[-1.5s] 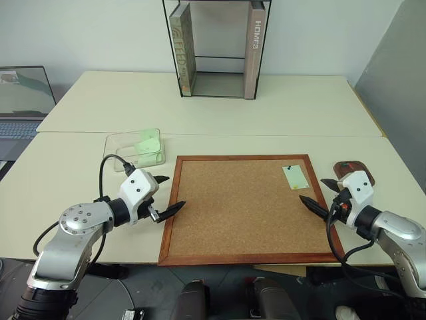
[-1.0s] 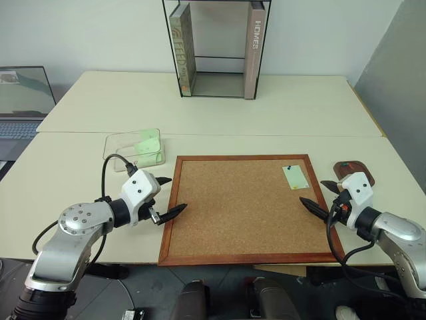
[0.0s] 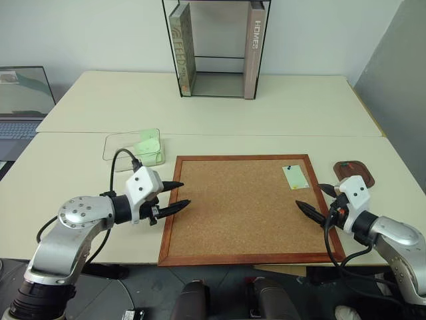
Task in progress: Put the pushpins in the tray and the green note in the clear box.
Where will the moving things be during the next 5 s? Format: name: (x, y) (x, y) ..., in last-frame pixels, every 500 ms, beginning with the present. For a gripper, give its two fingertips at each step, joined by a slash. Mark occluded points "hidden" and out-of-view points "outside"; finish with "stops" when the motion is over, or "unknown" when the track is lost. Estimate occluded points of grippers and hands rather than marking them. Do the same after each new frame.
left gripper: (184, 184)/(191, 201) (210, 193)/(214, 203) (235, 201)/(237, 205) (246, 205)/(246, 207) (246, 206)/(246, 207) (246, 205)/(247, 207) (246, 205)/(247, 207) (246, 205)/(247, 207) stops
right gripper: (317, 185)/(295, 200) (308, 174)/(286, 189) (299, 164)/(278, 178) (294, 159)/(277, 169) (291, 163)/(286, 164) (291, 158)/(287, 159) (292, 153)/(289, 154) (306, 149)/(304, 150) (323, 156)/(320, 157) (341, 163)/(337, 163) (352, 160)/(331, 159)

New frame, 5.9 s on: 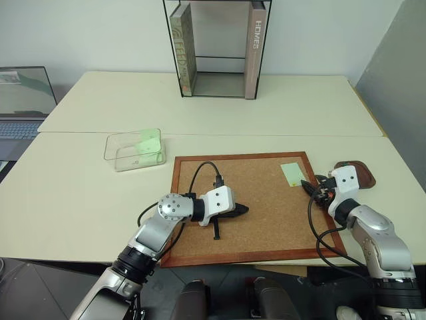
green note: (294, 175) (294, 175) (294, 177) (294, 177) (294, 177) (294, 177) (294, 177) (294, 177) (293, 176) (292, 169) (286, 164)
left gripper: (249, 208)/(249, 209) (249, 208)/(249, 209) (248, 211)/(248, 213) (249, 212)/(249, 213) (248, 212)/(248, 214) (248, 212)/(248, 214) (248, 212)/(248, 214) (248, 212)/(248, 214) (247, 212)/(247, 214) (246, 206)/(247, 210) (245, 176)/(249, 189)
right gripper: (315, 175)/(301, 180) (305, 178)/(302, 179) (307, 174)/(304, 175) (345, 165)/(342, 167) (352, 169)/(348, 170) (365, 155)/(338, 155) (309, 175)/(289, 183) (299, 183)/(288, 189) (293, 181)/(291, 183) (291, 164)/(289, 166) (285, 159)/(283, 161)

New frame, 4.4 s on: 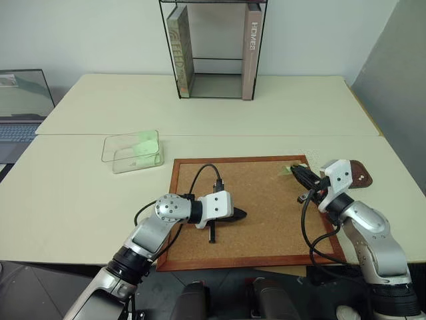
green note: (293, 170) (287, 165) (274, 164) (267, 166) (265, 167) (262, 169) (256, 172) (250, 174) (248, 176) (229, 168) (179, 148)
left gripper: (246, 213)/(246, 215) (245, 182)/(248, 193) (252, 164)/(258, 186) (264, 157)/(270, 175) (266, 165)/(268, 171) (264, 171)/(265, 173) (258, 175)/(259, 177) (252, 177)/(253, 179) (251, 179)/(253, 181) (236, 170)/(237, 172) (189, 152)/(190, 154)
right gripper: (292, 165)/(290, 167) (286, 160)/(284, 162) (273, 158)/(272, 161) (266, 160)/(265, 162) (264, 161)/(263, 163) (276, 152)/(274, 154) (312, 151)/(311, 153) (347, 164)/(344, 166) (349, 170)/(346, 172) (334, 152)/(313, 163) (271, 143)/(249, 166)

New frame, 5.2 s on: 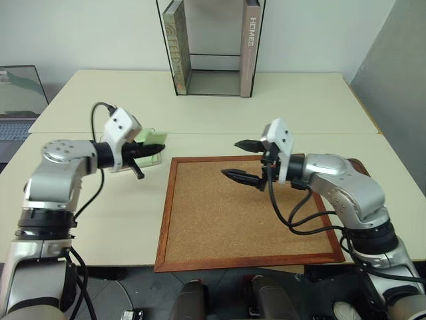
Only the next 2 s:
green note: (154, 139) (130, 131) (135, 137) (141, 142) (142, 145)
left gripper: (164, 145)/(166, 147) (138, 139)/(139, 141) (134, 132)/(140, 141) (130, 123)/(142, 140) (143, 133)/(157, 153)
right gripper: (234, 144)/(221, 171) (214, 141)/(200, 167) (224, 141)/(209, 168) (238, 143)/(224, 170) (258, 151)/(244, 176)

